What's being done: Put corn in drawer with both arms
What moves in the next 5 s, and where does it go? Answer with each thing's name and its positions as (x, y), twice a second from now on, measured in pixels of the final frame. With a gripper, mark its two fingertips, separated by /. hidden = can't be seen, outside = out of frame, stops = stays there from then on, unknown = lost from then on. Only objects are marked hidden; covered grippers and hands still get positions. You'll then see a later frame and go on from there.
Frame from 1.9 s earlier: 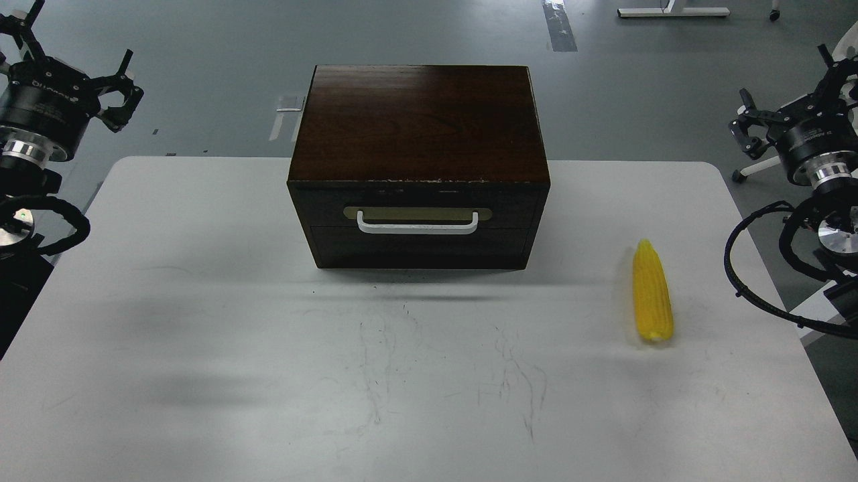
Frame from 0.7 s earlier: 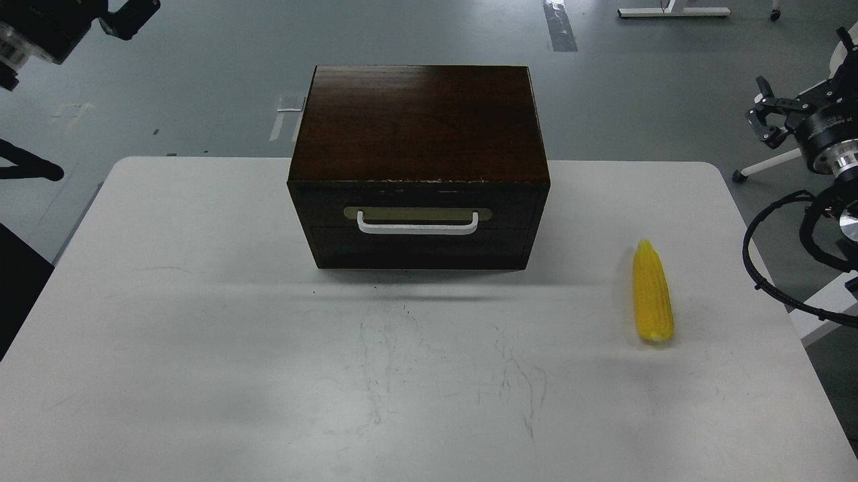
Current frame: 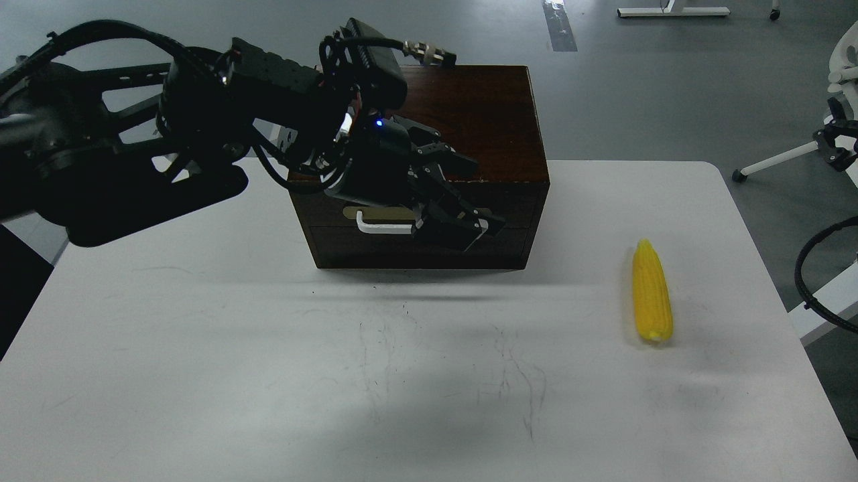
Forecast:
wooden drawer with white handle: (418, 209) (418, 209) (418, 209) (418, 209) (418, 209) (418, 209) (418, 209) (420, 217) (420, 222) stops
robot's left gripper: (505, 216)/(479, 166) (445, 288)/(439, 231) (403, 278)/(399, 224) (402, 274)/(398, 220) (399, 274)/(395, 220) (403, 271)/(398, 218) (408, 282)/(405, 230) (416, 298)/(416, 245) (415, 310)/(417, 262) (416, 318)/(419, 273) (417, 322)/(420, 277)
robot's right gripper: outside/(840, 99) outside/(829, 106) outside/(830, 108) outside/(838, 106) outside/(840, 113) outside/(847, 116) outside/(855, 115) outside/(856, 115) outside/(856, 115) outside outside

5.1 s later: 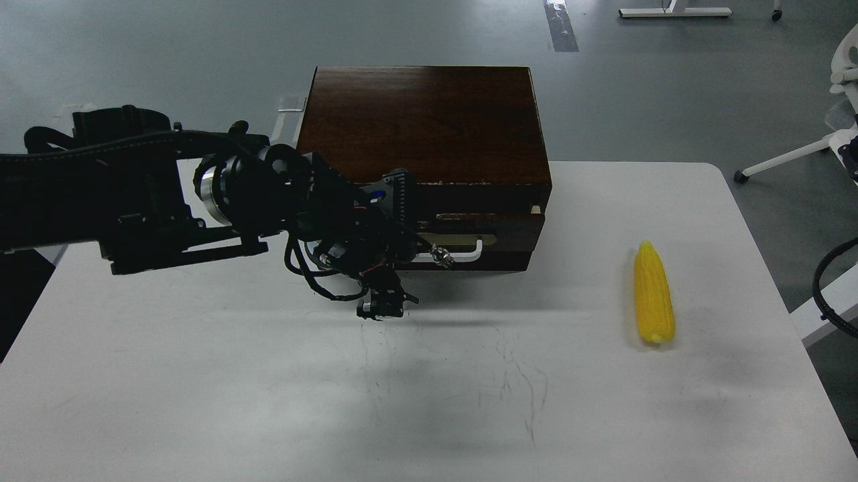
robot's left gripper: (417, 322)/(420, 277) (420, 329)/(424, 283) (428, 335)/(432, 288) (432, 337)/(437, 289) (437, 345)/(443, 297) (439, 351)/(446, 303) (443, 360)/(453, 294) (561, 262)/(536, 203) outside outside outside
robot's right gripper: outside outside outside outside outside outside outside outside outside (722, 26)/(742, 79) (644, 210)/(694, 224)

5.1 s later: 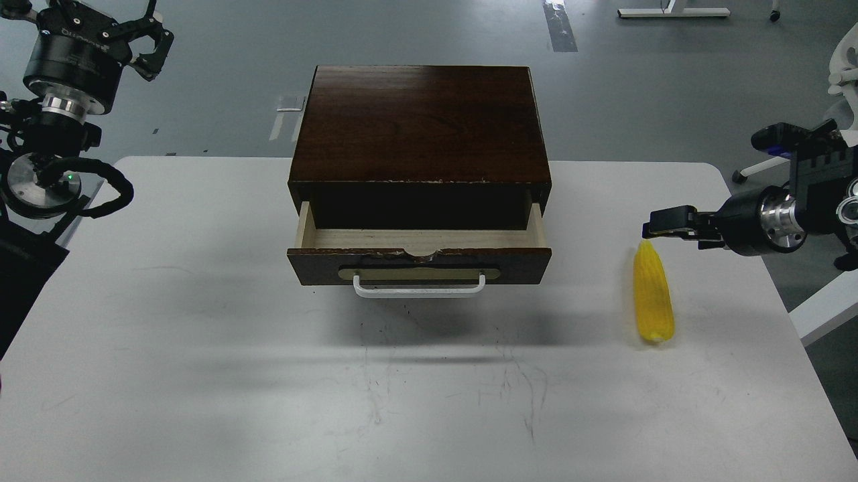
yellow corn cob: (652, 293) (652, 293) (653, 288) (655, 232) (587, 85) (488, 157) (413, 215) (434, 217) (446, 210) (459, 198) (459, 198)
robot's left gripper: outside outside/(137, 8) outside/(128, 9) outside/(126, 12) outside/(116, 1) outside outside outside outside outside outside
robot's right gripper: (646, 225)/(697, 238) (629, 277)/(677, 285) (639, 292)/(663, 296) (653, 249)/(669, 252) (548, 85)/(567, 82) (402, 173)/(414, 153) (429, 234)/(433, 213) (449, 233)/(454, 206) (449, 243)/(459, 191) (391, 158)/(429, 96) outside

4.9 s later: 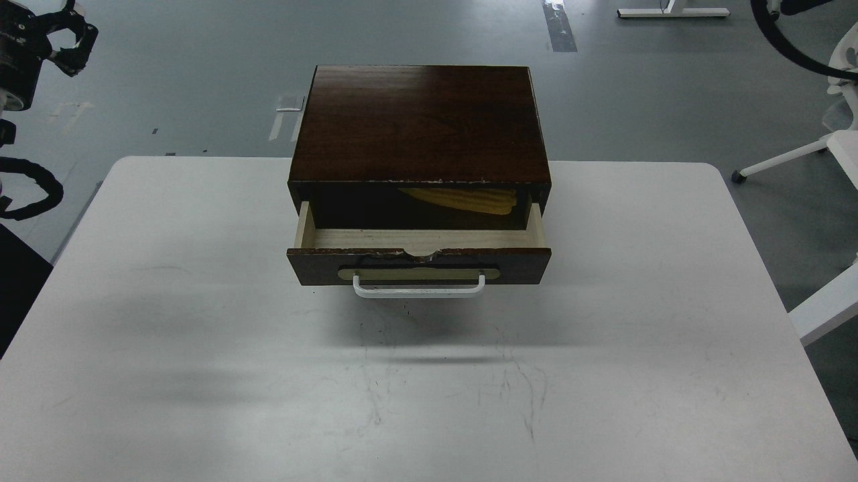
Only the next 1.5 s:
robot's left gripper: outside outside outside outside/(141, 4)
robot's right gripper: outside outside outside/(764, 3) (836, 13)/(757, 53)

